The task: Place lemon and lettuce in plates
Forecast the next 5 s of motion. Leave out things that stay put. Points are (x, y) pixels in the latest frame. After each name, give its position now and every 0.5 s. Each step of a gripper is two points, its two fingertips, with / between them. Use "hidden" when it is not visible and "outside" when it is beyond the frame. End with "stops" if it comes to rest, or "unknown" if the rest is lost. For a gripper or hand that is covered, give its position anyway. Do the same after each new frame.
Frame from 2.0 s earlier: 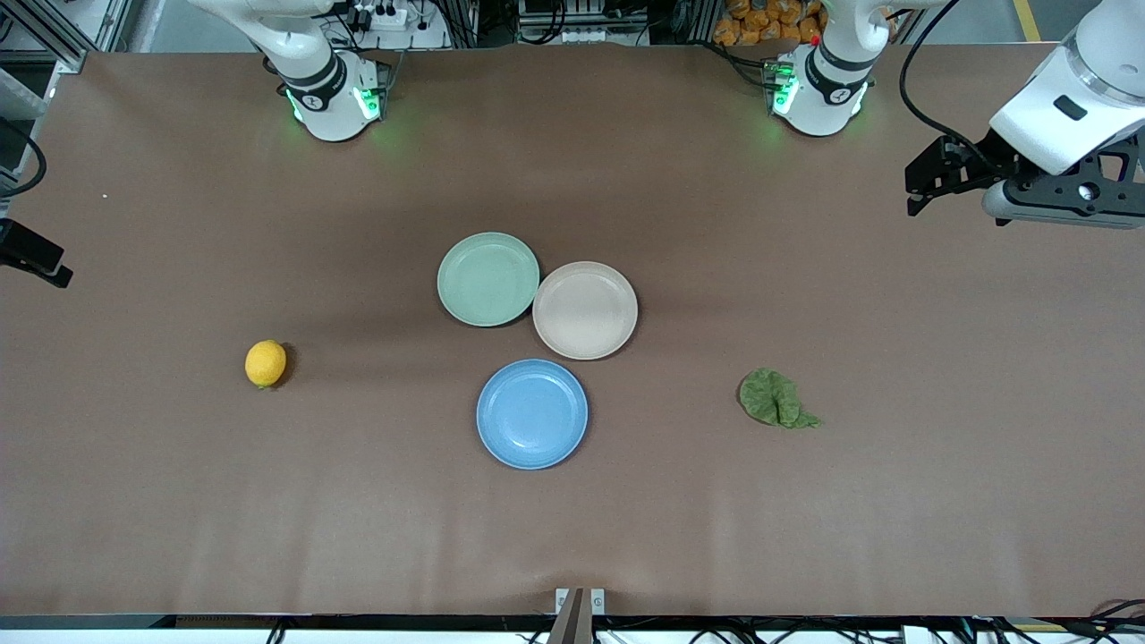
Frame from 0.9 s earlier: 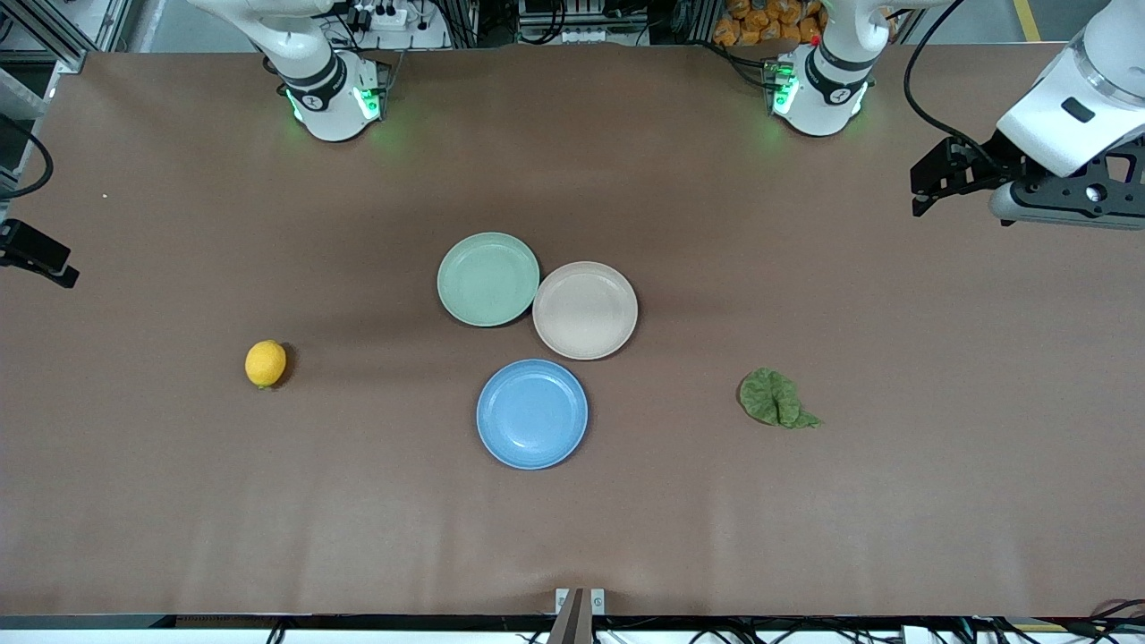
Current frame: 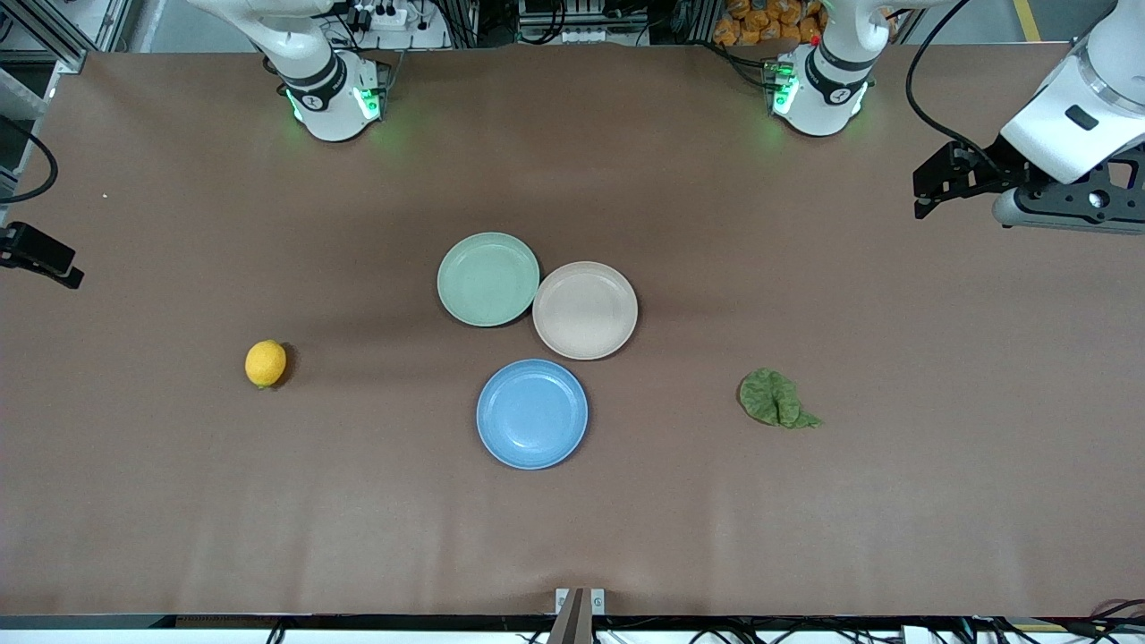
robot's left gripper: (919, 214)/(998, 221) (917, 216)/(995, 223) (915, 217)/(993, 225) (914, 218)/(993, 225) (914, 220)/(992, 228) (912, 227)/(988, 234) (912, 230)/(988, 237) (911, 231)/(987, 238) (910, 234)/(985, 241) stops
robot's right gripper: outside/(76, 281) outside/(76, 281) outside/(77, 281) (1, 275)/(79, 283) (2, 276)/(80, 283) (8, 278)/(86, 285) (61, 312)/(130, 318) (127, 344)/(187, 349) (186, 356)/(238, 360) (220, 361)/(267, 365) (240, 365)/(285, 368)

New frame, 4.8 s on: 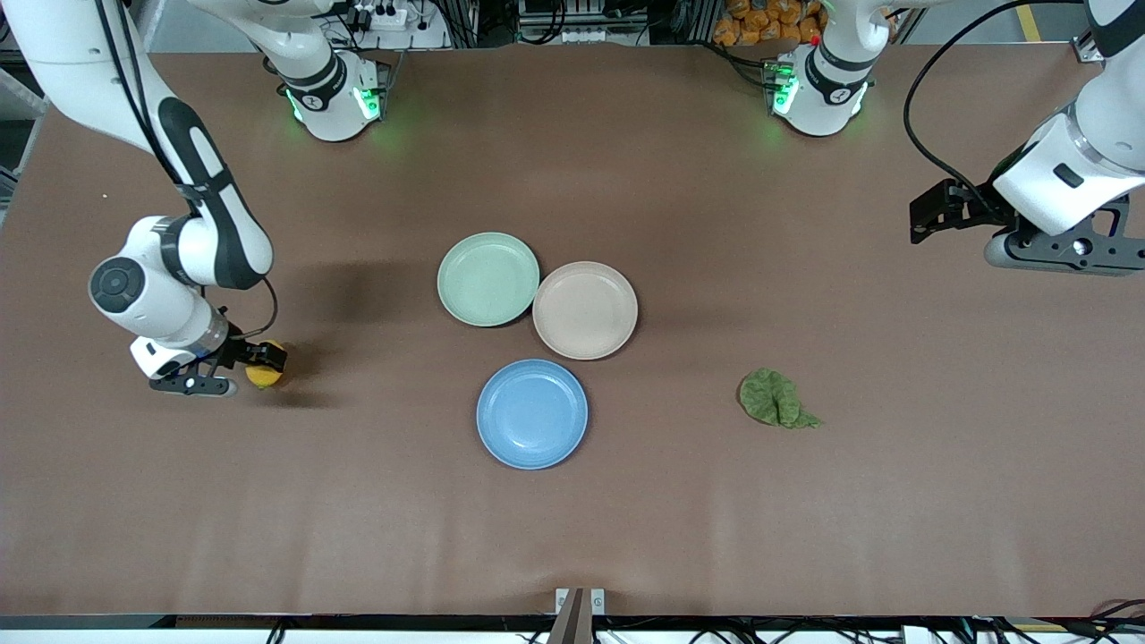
yellow lemon: (265, 363) (271, 364) (322, 374) (372, 385) (422, 396) (466, 401) (510, 406) (522, 393) stops
robot's left gripper: (915, 238)/(990, 244) (910, 257)/(982, 262) (887, 333)/(953, 337) (854, 390)/(912, 393) (805, 415)/(855, 406) (775, 426)/(821, 410) (762, 416)/(807, 401) (757, 414)/(801, 400) (754, 413)/(797, 399) (759, 412)/(778, 406) (765, 411)/(767, 410)
robot's right gripper: (232, 364)/(278, 367) (257, 367)/(291, 369) (265, 374)/(296, 375) (323, 388)/(354, 391) (416, 399)/(447, 404) (476, 416)/(508, 420) (504, 412)/(534, 414) (506, 409)/(544, 412) (489, 414)/(532, 421) (421, 407)/(471, 411) (308, 402)/(363, 396)

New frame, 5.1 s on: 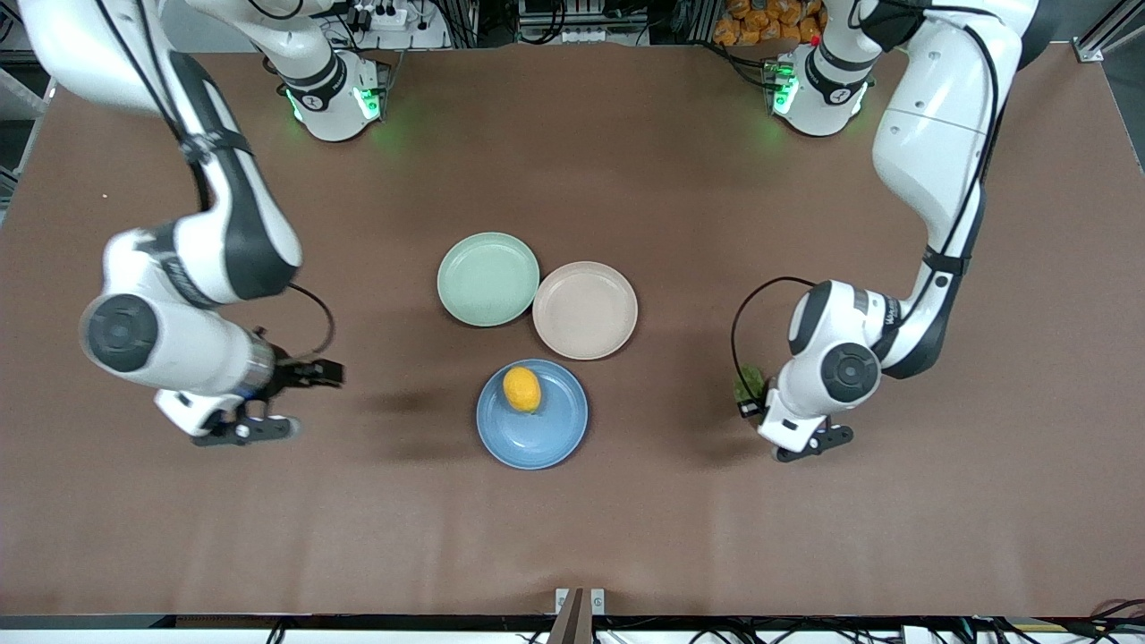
green lettuce leaf: (767, 395) (709, 354) hidden hidden (590, 308) stops
robot's left gripper: (759, 406)/(761, 406) (696, 356)/(698, 355) (638, 320)/(640, 319) (598, 293)/(600, 292) (575, 294)/(595, 285) (589, 327)/(634, 303) (694, 389)/(740, 362) (744, 385)/(793, 360) (821, 331)/(875, 315) (849, 285)/(907, 272) (889, 266)/(956, 258)
robot's right gripper: (281, 388)/(337, 382) (177, 344)/(240, 341) (101, 317)/(170, 317) (47, 291)/(121, 295) (26, 278)/(102, 284) (22, 272)/(98, 276) (29, 273)/(102, 276) (31, 271)/(103, 276) (26, 266)/(99, 271) (25, 265)/(98, 270) (10, 257)/(85, 262)

